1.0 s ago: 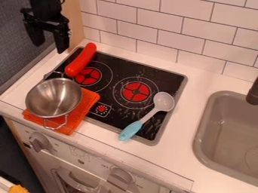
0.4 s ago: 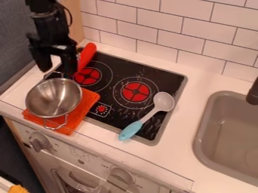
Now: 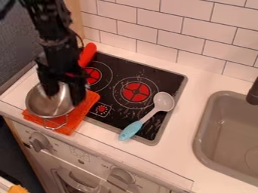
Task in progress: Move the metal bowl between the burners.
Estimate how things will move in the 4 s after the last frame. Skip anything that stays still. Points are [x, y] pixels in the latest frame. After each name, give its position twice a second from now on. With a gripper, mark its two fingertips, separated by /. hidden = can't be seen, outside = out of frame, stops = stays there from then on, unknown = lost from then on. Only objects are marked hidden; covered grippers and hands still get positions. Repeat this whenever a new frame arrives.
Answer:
metal bowl with two handles: [54, 98] [53, 99] [52, 100] [71, 85] [89, 74] [106, 72] [116, 71] [116, 73] [117, 75]
black robot gripper: [52, 95]/[78, 104] [59, 103]/[77, 110] [66, 111]/[75, 117] [82, 92]/[89, 97] [98, 81]/[104, 85] [116, 79]/[122, 83] [121, 77]/[131, 83] [107, 75]/[128, 83] [99, 73]/[126, 84]

